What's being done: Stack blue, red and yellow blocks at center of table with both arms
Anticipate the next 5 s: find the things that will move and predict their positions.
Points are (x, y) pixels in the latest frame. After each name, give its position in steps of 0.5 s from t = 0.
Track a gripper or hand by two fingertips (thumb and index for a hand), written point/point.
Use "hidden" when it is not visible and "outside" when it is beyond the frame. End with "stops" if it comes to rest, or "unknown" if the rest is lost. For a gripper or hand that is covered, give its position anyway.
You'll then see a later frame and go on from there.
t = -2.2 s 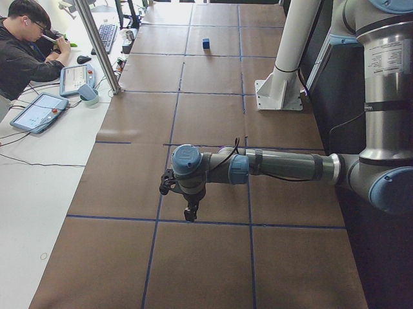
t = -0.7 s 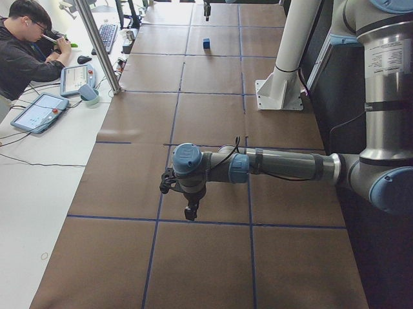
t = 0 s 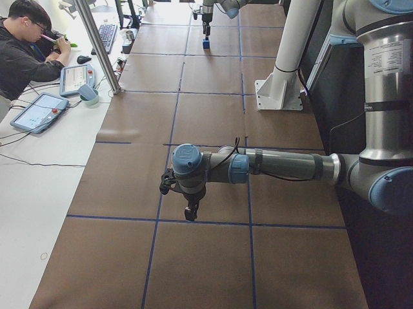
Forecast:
blue block: (206, 43) (206, 42) (207, 41) (208, 41) (201, 53) (194, 65) (189, 76) (191, 83) (192, 89) stops
robot's right gripper: (207, 41)/(205, 35) (208, 45)/(206, 39) (207, 49)/(205, 44) (208, 46)/(206, 43) (200, 48)/(199, 45) (191, 65)/(191, 60) (187, 87)/(188, 82) (190, 95)/(191, 89) (191, 96)/(192, 90) (188, 94)/(189, 85) (173, 74)/(176, 67)

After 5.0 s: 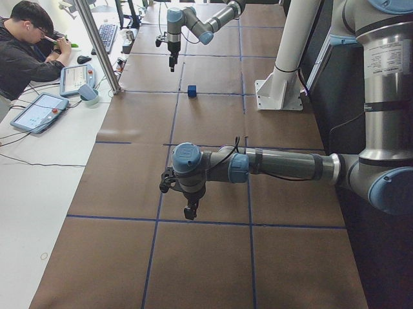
robot's left gripper: (194, 216)/(202, 194) (194, 216)/(202, 194) (194, 215)/(201, 194) (186, 207)/(194, 186) (165, 194)/(177, 175) (169, 181)/(180, 164) (188, 171)/(195, 154) (209, 162)/(215, 147) (212, 157)/(224, 146) (211, 157)/(225, 148) (210, 161)/(225, 153)
robot's right gripper: (173, 73)/(176, 65) (175, 42)/(175, 36) (192, 15)/(189, 9) (211, 3)/outside (216, 2)/outside stops

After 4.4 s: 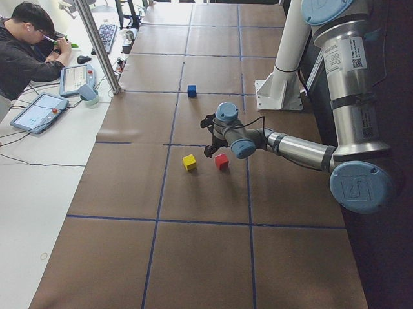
red block: (221, 162) (221, 162) (221, 162) (221, 162) (221, 162) (221, 162) (220, 162) (219, 157) (213, 131) (207, 105) (203, 89)
robot's left gripper: (211, 157)/(225, 147) (211, 160)/(225, 151) (209, 163)/(224, 154) (211, 166)/(225, 157) (213, 165)/(227, 156) (213, 168)/(227, 159) (216, 168)/(225, 162) (216, 161)/(223, 155) (210, 144)/(214, 136) (205, 113)/(207, 106) (204, 86)/(205, 79)

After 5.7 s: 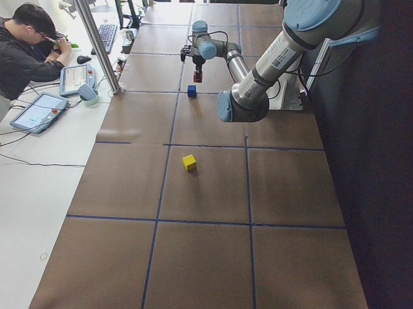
red block: (197, 77) (195, 79) (193, 80) (190, 82) stops
robot's left gripper: (199, 83)/(199, 77) (193, 86)/(194, 80) (191, 88)/(192, 82) (192, 88)/(192, 82) (192, 88)/(192, 83) (192, 89)/(193, 83) (193, 89)/(193, 84) (193, 89)/(193, 84) (193, 90)/(193, 84) (193, 90)/(193, 83) (192, 88)/(192, 80)

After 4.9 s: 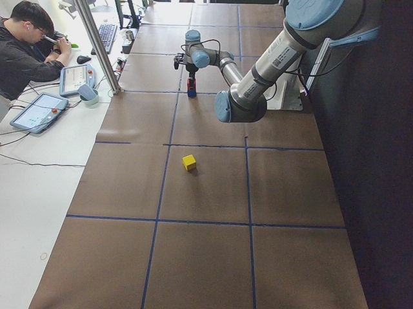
yellow block: (189, 162) (189, 162) (189, 162) (189, 162) (189, 162) (189, 162) (189, 162) (189, 163) (189, 163) (189, 148) (189, 124)
robot's left gripper: (192, 90)/(193, 82) (189, 84)/(190, 73) (185, 102)/(188, 89) (179, 135)/(184, 121) (187, 154)/(186, 139) (193, 158)/(189, 144) (196, 163)/(192, 149) (195, 170)/(192, 155) (194, 171)/(192, 159) (193, 168)/(192, 160) (190, 145)/(189, 137)

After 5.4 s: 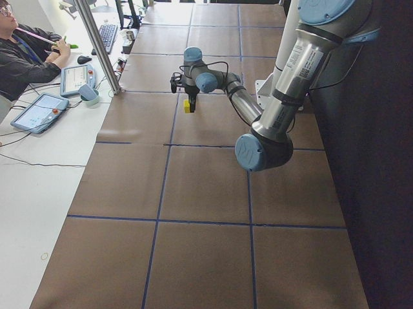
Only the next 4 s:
yellow block: (189, 106) (189, 96) (190, 86) (190, 75) stops
hand on the right: (56, 44)/(61, 41) (49, 45)/(55, 41) (43, 45)/(48, 42) (36, 46)/(42, 42) (53, 50)/(55, 45) (62, 50)/(63, 46) (65, 50)/(67, 46) stops
robot's left gripper: (192, 113)/(191, 106) (190, 85)/(191, 78) (191, 80)/(192, 75) (192, 81)/(193, 76) (193, 82)/(193, 77) (194, 83)/(194, 77) (194, 83)/(195, 77) (194, 82)/(194, 76) (192, 81)/(193, 74)

